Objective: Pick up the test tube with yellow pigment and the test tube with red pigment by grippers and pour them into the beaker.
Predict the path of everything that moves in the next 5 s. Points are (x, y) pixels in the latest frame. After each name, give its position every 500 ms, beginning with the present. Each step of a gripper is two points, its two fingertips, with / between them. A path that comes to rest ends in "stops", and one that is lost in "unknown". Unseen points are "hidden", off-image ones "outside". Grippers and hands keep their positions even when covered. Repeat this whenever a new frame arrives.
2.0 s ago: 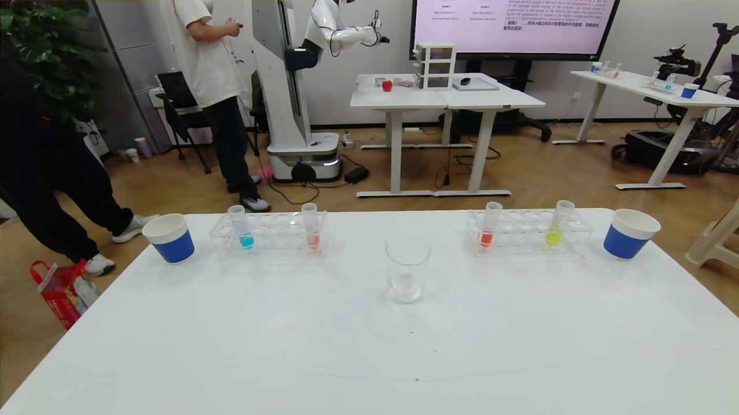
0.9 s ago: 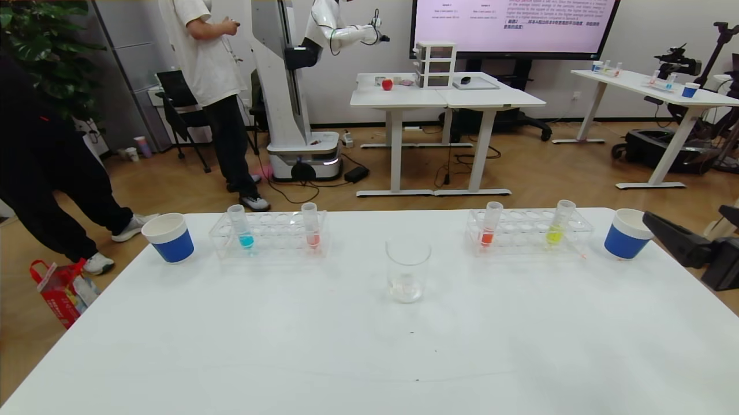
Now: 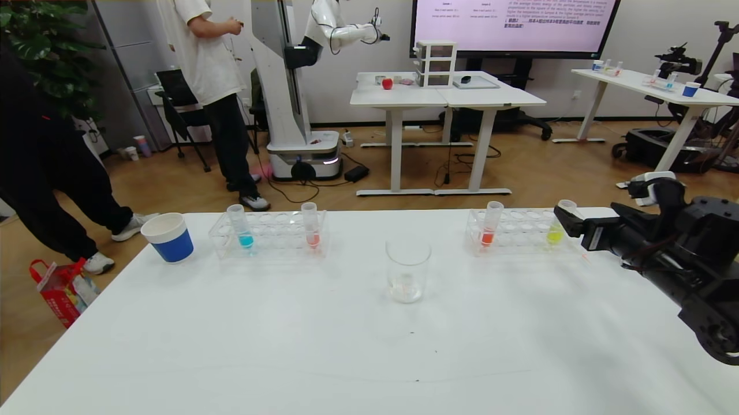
test tube with yellow pigment: (560, 224) (560, 224) (560, 224) (560, 224) (561, 223) (567, 208) (560, 182) (525, 164) (467, 162) (443, 176) (434, 185)
robot's right gripper: (565, 203)/(618, 202) (543, 200)/(589, 200) (536, 197)/(580, 197) (530, 199)/(572, 199) (547, 198)/(560, 198) (556, 184)/(569, 184) (561, 157)/(574, 157) (508, 126)/(519, 123) (444, 135)/(454, 127) (419, 163)/(427, 150) (407, 176)/(414, 161)

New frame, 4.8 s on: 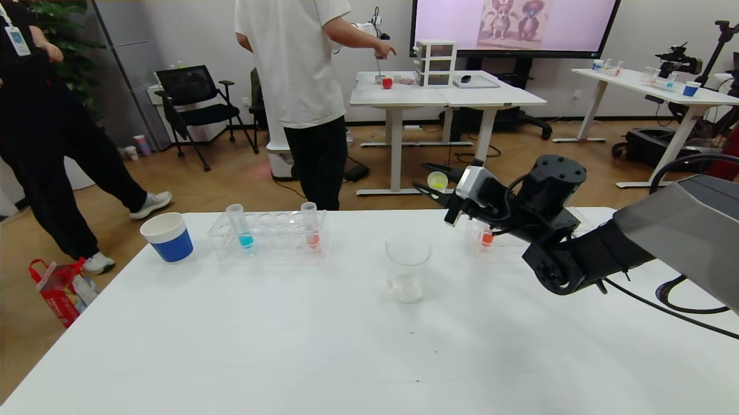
test tube with yellow pigment: (438, 183) (428, 189) (425, 191) (423, 194) (423, 194) (424, 194) (425, 195) (425, 192) (425, 188) (439, 160) (479, 135)
robot's right gripper: (414, 175)/(422, 162) (403, 183)/(409, 168) (399, 193)/(404, 177) (398, 195)/(402, 180) (400, 198)/(403, 184) (402, 199)/(406, 185) (401, 199)/(403, 187) (400, 199)/(402, 189) (399, 200)/(401, 190) (410, 155)/(417, 139) (468, 90)/(483, 80)

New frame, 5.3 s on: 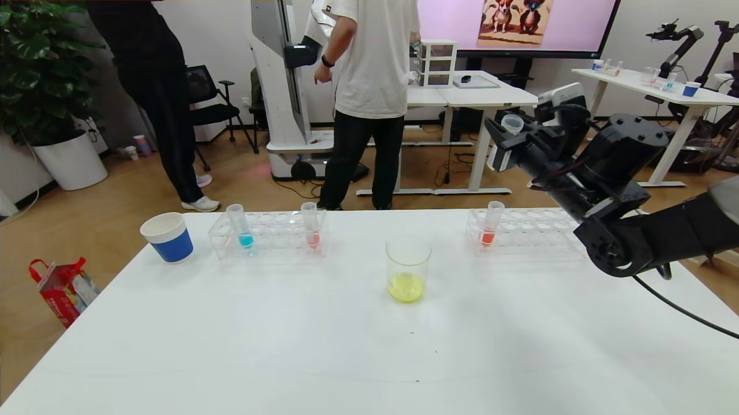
test tube with yellow pigment: (503, 142) (566, 148) (628, 154) (656, 176) (648, 203) (639, 218) (624, 229) stops
robot's right gripper: (491, 114)/(505, 110) (548, 124)/(563, 124) (618, 124)/(632, 123) (644, 148)/(659, 148) (639, 174)/(653, 174) (632, 188)/(646, 188) (618, 186)/(668, 186) (596, 162)/(644, 160) (556, 136)/(607, 135) (575, 87)/(636, 84) outside

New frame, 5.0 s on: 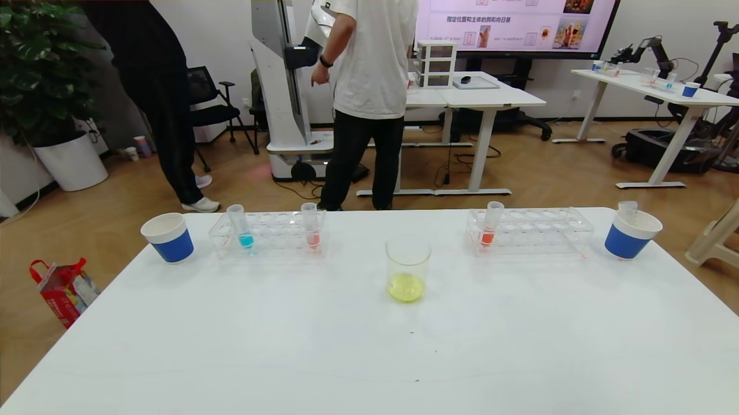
robot's left gripper: outside outside outside outside outside outside outside outside/(43, 339) (94, 222)/(168, 227) (200, 212)/(262, 215) (269, 226)/(322, 229)

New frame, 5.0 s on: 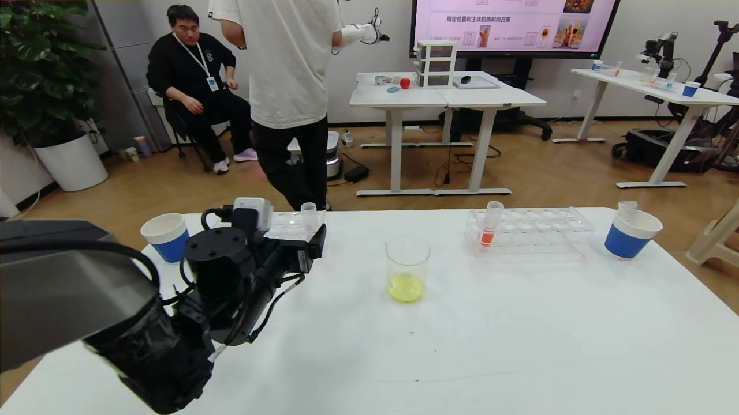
test tube with red pigment: (312, 227) (312, 227) (312, 227) (311, 227) (309, 226) (307, 215) (316, 196) (342, 180) (376, 188) (385, 191) (393, 194)
robot's left gripper: (269, 226)/(322, 229) (294, 219)/(341, 220) (290, 213)/(334, 211) (286, 212)/(330, 209) (302, 208)/(315, 208) (299, 198)/(311, 197) (306, 177)/(319, 178) (349, 159)/(361, 164) (390, 171)/(399, 183) (406, 181)/(411, 196) (417, 180)/(420, 196)

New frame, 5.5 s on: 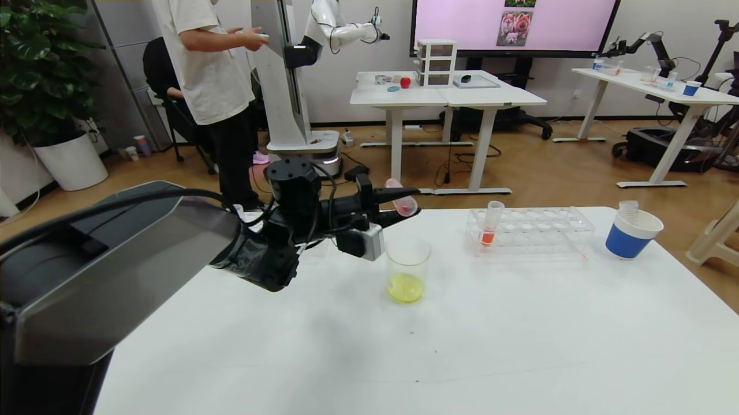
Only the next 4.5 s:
test tube with red pigment: (401, 197) (400, 201) (400, 205) (400, 207) (401, 207) (399, 206) (369, 177) (326, 169) (278, 169) (161, 166)
robot's left gripper: (424, 194)/(424, 209) (424, 201)/(424, 215) (421, 209)/(420, 222) (422, 211)/(420, 222) (422, 214)/(419, 223) (421, 211)/(419, 223) (387, 152)/(395, 165) (320, 144)/(334, 145) (273, 148)/(286, 147) (155, 148)/(170, 146)

